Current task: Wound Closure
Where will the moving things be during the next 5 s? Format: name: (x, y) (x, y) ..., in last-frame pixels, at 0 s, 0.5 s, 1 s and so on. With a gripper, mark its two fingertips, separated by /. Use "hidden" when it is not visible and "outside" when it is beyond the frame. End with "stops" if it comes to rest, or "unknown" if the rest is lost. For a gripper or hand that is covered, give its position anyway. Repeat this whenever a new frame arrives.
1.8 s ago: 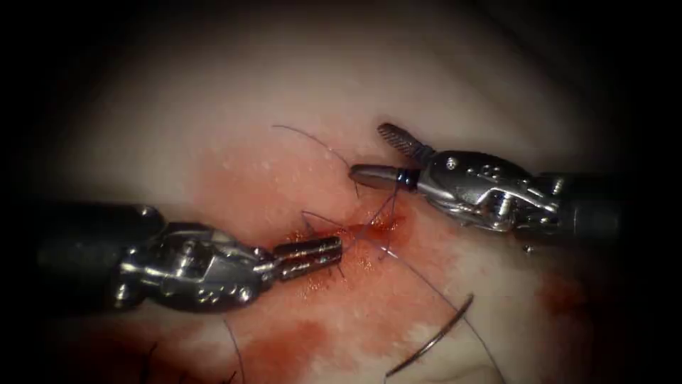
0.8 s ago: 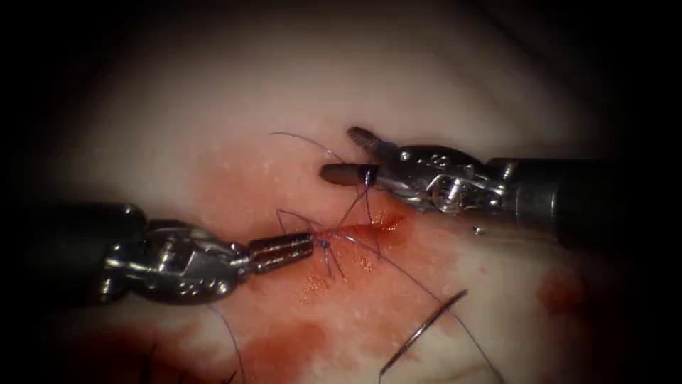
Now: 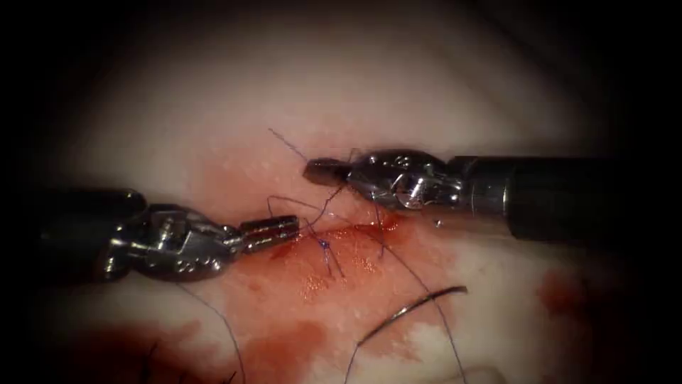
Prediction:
curved suture needle: (411, 310) (362, 265) (345, 277) (354, 272) (360, 270) (366, 279) (370, 286) (378, 288) (397, 284) (416, 279) (435, 279)
long purple suture thread: (358, 239) (325, 272) (318, 251) (331, 227) (339, 210) (342, 207) (342, 205) (344, 207) (352, 212) (360, 218) (367, 218)
left gripper: (296, 221)/(297, 231) (278, 171)/(279, 181) (270, 113)/(271, 123) (270, 68)/(271, 77) (272, 34)/(272, 44) (276, 23)/(276, 33) (279, 17)/(279, 26) (281, 19)/(281, 28) (284, 25)/(284, 34) (287, 31)/(287, 39) (281, 34)/(281, 44)
right gripper: (307, 165)/(304, 173) (334, 199)/(330, 208) (371, 226)/(370, 233) (377, 278)/(376, 286) (380, 321)/(379, 331) outside outside outside outside (416, 317)/(418, 381) (439, 271)/(445, 346)

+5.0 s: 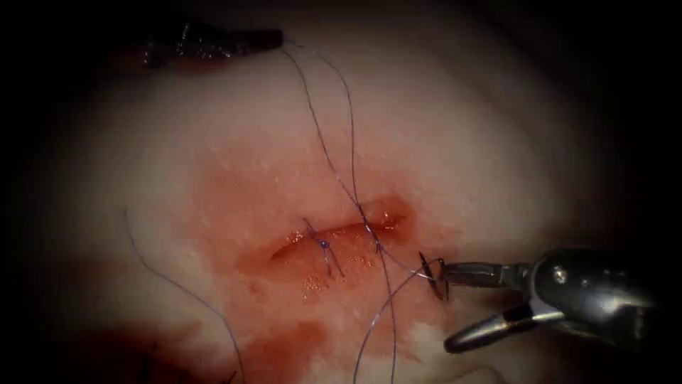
curved suture needle: (435, 279) (442, 277) (444, 297) (472, 324) (514, 347) hidden hidden (575, 119) (540, 269) (358, 334) (309, 340)
long purple suture thread: (367, 218) (369, 218) (368, 214) (376, 209) (392, 203) (403, 194) (405, 200) (417, 216) (399, 223) (374, 219) (369, 218)
right gripper: (439, 271)/(445, 346) (437, 253)/(431, 315) (436, 299)/(434, 335) (435, 330)/(436, 350) outside outside outside (584, 119)/(586, 134) (566, 282)/(573, 298) (527, 307)/(562, 366) (470, 266)/(490, 331)

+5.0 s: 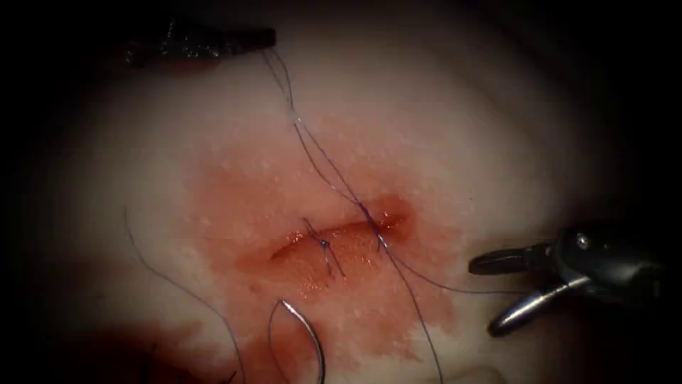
long purple suture thread: (369, 218) (369, 218) (369, 219) (369, 220) (369, 220) (375, 224) (375, 224) (377, 226) (382, 226) (384, 226) (392, 228)
left gripper: (275, 33)/(275, 43) (274, 32)/(274, 42) (274, 32)/(274, 42) (275, 32)/(275, 42) (276, 32)/(276, 42) (277, 33)/(277, 43) (277, 33)/(277, 43) (274, 33)/(274, 43) (275, 26)/(276, 37) (280, 32)/(281, 45) (288, 46)/(289, 59)
right gripper: (470, 266)/(490, 331) (407, 260)/(419, 323) (318, 278)/(328, 341) (229, 297)/(238, 358) (205, 304)/(215, 364) (190, 339)/(192, 348) (259, 275)/(267, 353) (424, 162)/(426, 235) (350, 145)/(351, 154) (305, 115)/(306, 122) (286, 108)/(287, 115)

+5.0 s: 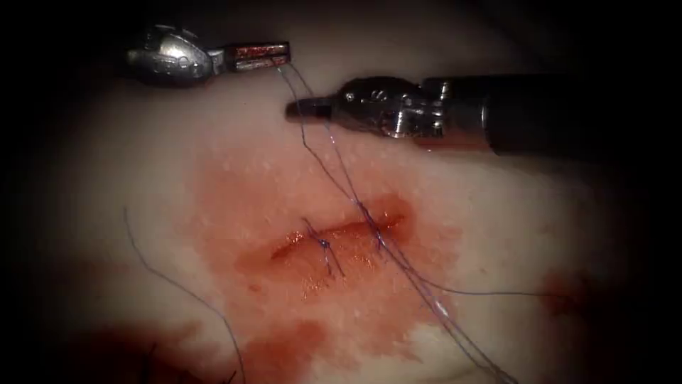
long purple suture thread: (392, 228) (383, 173) (396, 161) (395, 158) (396, 161) (396, 159) (378, 185) (360, 223) (353, 207) (347, 177) (349, 179)
left gripper: (288, 46)/(289, 59) (280, 72)/(281, 85) (275, 77)/(276, 89) (275, 67)/(276, 80) (272, 68)/(273, 80) (274, 70)/(275, 83) (279, 74)/(280, 87) (283, 75)/(284, 87) (298, 50)/(299, 63) (317, 20)/(318, 32) (320, 24)/(321, 36)
right gripper: (286, 108)/(287, 115) (318, 15)/(318, 22) outside outside outside (455, 44)/(455, 52) outside outside outside (472, 173)/(469, 238) (444, 178)/(438, 245)

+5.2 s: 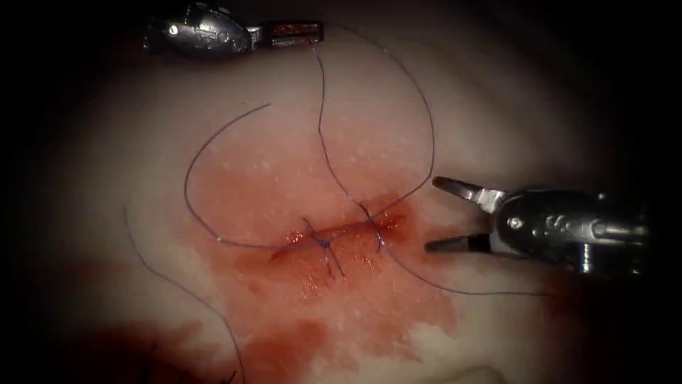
long purple suture thread: (350, 179) (350, 179) (348, 179) (347, 179) (360, 176) (372, 173) (388, 163) (401, 151) (401, 149) (388, 151) (384, 151)
left gripper: (321, 26)/(322, 37) (322, 28)/(323, 39) (322, 28)/(323, 41) (321, 29)/(322, 42) (303, 20)/(308, 55) (285, 11)/(295, 68) (277, 3)/(292, 61) (293, 5)/(310, 47) (324, 19)/(337, 69) (329, 3)/(344, 33) (332, 0)/(344, 37)
right gripper: (433, 180)/(425, 247) (391, 182)/(386, 247) (379, 182)/(377, 249) (367, 178)/(364, 245) (433, 124)/(432, 171) (499, 71)/(500, 97) (529, 66)/(529, 80) (496, 114)/(495, 130) (456, 132)/(455, 149) (437, 147)/(435, 164) (431, 152)/(430, 168)

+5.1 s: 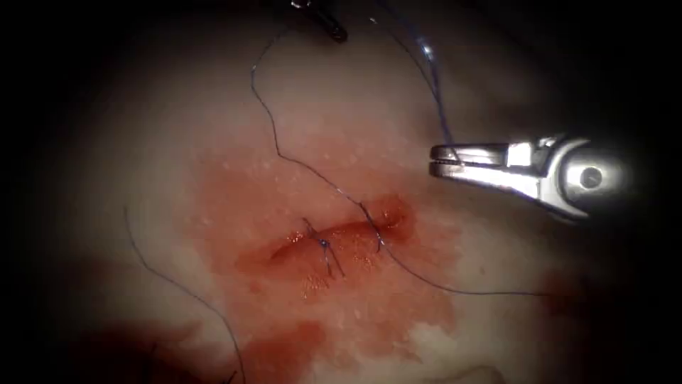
long purple suture thread: (384, 151) (368, 158) (351, 165) (334, 172) (334, 173) (336, 173) (336, 174) (336, 183) (347, 213) (348, 242) (352, 262)
short purple thread piece: (188, 293) (204, 280) (223, 266) (241, 252) stops
left gripper: (332, 0)/(344, 38) (338, 1)/(345, 30) (344, 1)/(348, 20) (350, 2)/(350, 10) (353, 3)/(353, 10) (355, 3)/(355, 11) (355, 0)/(355, 4) (361, 4)/(360, 14) (363, 26)/(361, 40) (355, 88)/(353, 104) (342, 191)/(340, 206)
right gripper: (430, 153)/(429, 169) (458, 169)/(453, 201) (488, 187)/(478, 235) (517, 205)/(503, 270) (490, 187)/(478, 255) (460, 166)/(449, 237) (444, 177)/(438, 234) (376, 207)/(376, 214) (272, 175)/(273, 184) (233, 154)/(232, 162) (255, 103)/(254, 112)

